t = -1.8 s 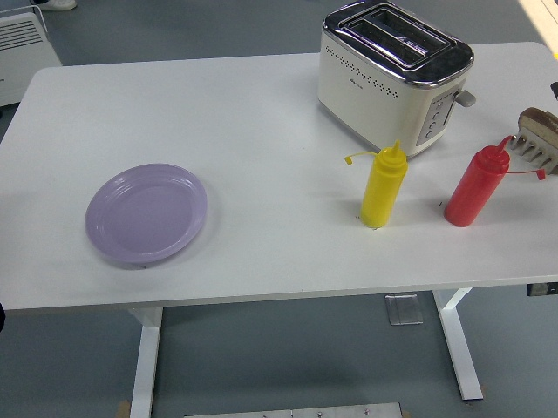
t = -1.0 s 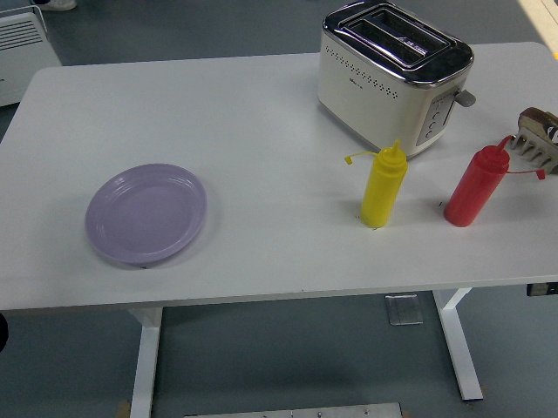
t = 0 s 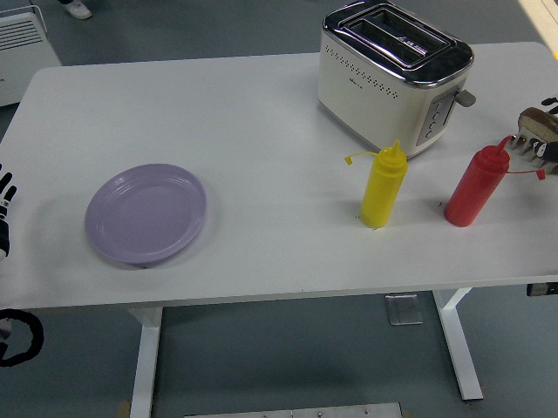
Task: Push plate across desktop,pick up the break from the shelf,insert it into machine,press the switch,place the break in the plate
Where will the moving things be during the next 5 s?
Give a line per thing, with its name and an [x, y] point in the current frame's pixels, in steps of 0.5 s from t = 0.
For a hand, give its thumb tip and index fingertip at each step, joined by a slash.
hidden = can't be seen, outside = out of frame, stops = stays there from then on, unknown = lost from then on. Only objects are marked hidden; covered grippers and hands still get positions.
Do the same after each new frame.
purple plate: [146, 213] [146, 213] [146, 213] [148, 213] [159, 210] [171, 210] [184, 212] [198, 213] [215, 214] [235, 218] [246, 222]
slice of bread: [541, 135] [541, 135] [540, 135] [540, 133] [543, 128] [543, 117] [541, 100] [543, 75] [535, 40] [512, 3] [460, 0]
left robot hand: [0, 160]/[0, 159] [7, 159]/[29, 159] [18, 158]/[56, 159] [40, 157]/[78, 159] [58, 157]/[95, 158] [73, 156]/[110, 157] [88, 155]/[125, 157] [105, 152]/[141, 156] [125, 149]/[161, 154] [147, 148]/[183, 154] [161, 149]/[197, 157]
right robot hand: [530, 142]/[541, 103] [535, 139]/[542, 109] [539, 136]/[542, 113] [543, 130]/[543, 110] [552, 120]/[554, 102] [554, 107]/[556, 92] [556, 88]/[556, 74] [556, 57]/[556, 44] [556, 17]/[556, 12] [534, 0]/[537, 0] [480, 0]/[484, 0]

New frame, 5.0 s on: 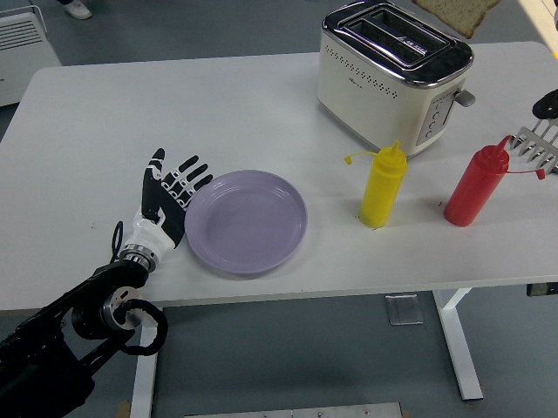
slice of bread: [460, 0] [417, 2] [407, 2] [396, 3] [391, 6] [391, 17] [394, 26] [391, 30] [389, 35] stops
left robot hand: [161, 149]/[197, 157] [149, 142]/[189, 148] [115, 125]/[160, 127] [83, 110]/[133, 108] [64, 109]/[114, 104] [58, 107]/[109, 102] [55, 104]/[107, 98] [56, 100]/[108, 94] [58, 99]/[110, 93] [61, 101]/[113, 95] [63, 101]/[115, 95]
right robot hand: [480, 0]/[484, 0] [432, 0]/[439, 0] [420, 0]/[427, 0] [407, 0]/[414, 0] [397, 0]/[405, 0] [392, 0]/[401, 0] [393, 5]/[402, 0] [390, 13]/[399, 2] [387, 27]/[396, 9] [383, 32]/[393, 12] [380, 32]/[391, 11]

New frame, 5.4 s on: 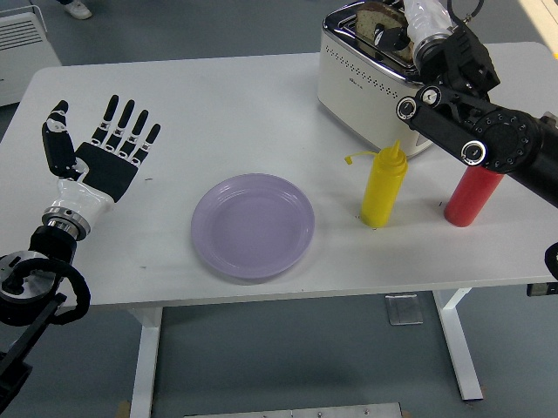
slice of bread: [384, 37] [380, 39] [378, 41] [378, 41] [378, 41] [378, 41] [378, 41] [378, 41] [377, 47] [374, 57] [373, 61]
gray toaster lever: hidden hidden hidden [466, 98] [466, 98] [466, 98] [465, 99] [465, 100] [459, 108] [453, 120] [448, 128]
left robot hand: [65, 101]/[116, 95] [64, 103]/[116, 97] [59, 104]/[111, 98] [49, 106]/[100, 98] [43, 108]/[95, 98] stops
right robot hand: [378, 30]/[389, 10] [386, 25]/[392, 8] [398, 16]/[397, 5] outside [533, 49]/[518, 28] [504, 75]/[483, 64] [492, 91]/[471, 84] [486, 104]/[465, 99] [478, 112]/[458, 107] [470, 122]/[452, 119] [466, 132]/[447, 128]

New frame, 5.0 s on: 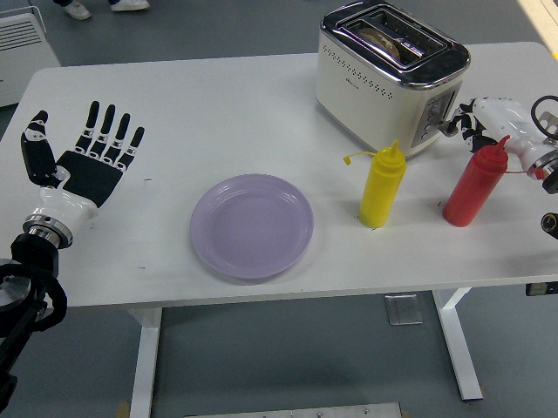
slice of bread: [373, 61] [375, 50] [376, 41] stops
gray toaster lever: [448, 128] [456, 110] [461, 101] [461, 101] [461, 101] [461, 101] [461, 101] [461, 101] [461, 101] [461, 101] hidden
right robot hand: [466, 132]/[447, 128] [469, 112]/[451, 106] [495, 68]/[474, 63] [486, 24]/[466, 11] [447, 3]/[436, 0] [407, 0]/[404, 0] [383, 4]/[384, 0] [371, 14]/[378, 0] [360, 24]/[373, 0] [362, 30]/[376, 6] [367, 30]/[374, 7]

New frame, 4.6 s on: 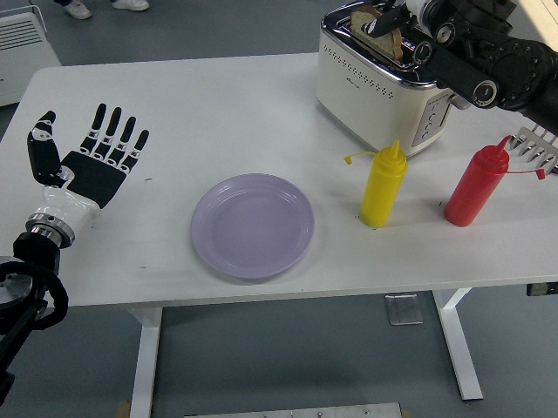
slice of bread: [376, 41] [376, 41] [379, 39] [384, 25] [380, 4] [344, 0] [298, 49] [282, 130] [275, 181] [258, 206] [252, 211]
left robot hand: [51, 111]/[103, 104] [52, 111]/[104, 104] [52, 112]/[103, 105] [50, 113]/[101, 105] [50, 114]/[101, 106] [49, 114]/[100, 106] [47, 115]/[97, 107] [45, 118]/[95, 109] [40, 119]/[90, 110] [33, 119]/[83, 110] [30, 121]/[80, 111]
right robot hand: [365, 30]/[376, 6] [367, 30]/[374, 7] [374, 26]/[380, 5] [381, 5]/[388, 1] [378, 0]/[387, 0] [345, 0]/[349, 0] [298, 12]/[297, 0] [281, 89]/[275, 72] [272, 143]/[265, 128] [256, 168]/[249, 154] [251, 174]/[244, 160]

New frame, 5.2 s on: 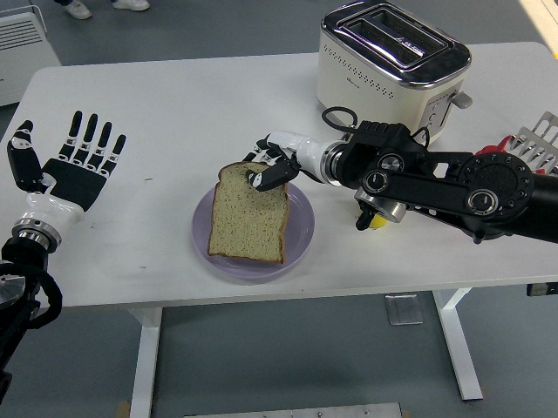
slice of bread: [249, 213] [248, 219] [248, 227] [250, 226] [254, 225] [254, 227] stops
left robot hand: [29, 121]/[78, 111] [23, 122]/[73, 112] [11, 125]/[61, 114] [7, 125]/[57, 115] [3, 125]/[53, 114] [2, 123]/[53, 112] [2, 118]/[54, 106] [1, 114]/[51, 96] [0, 111]/[46, 84] [0, 103]/[49, 74] [0, 102]/[51, 74]
right robot hand: [249, 177]/[242, 162] [247, 181]/[242, 167] [247, 190]/[241, 176] [248, 190]/[241, 176] [251, 188]/[244, 174] [249, 172]/[246, 160] [251, 120]/[250, 107] [316, 37]/[318, 32] [405, 0]/[423, 0] [536, 0]/[495, 0] [556, 0]/[534, 0]

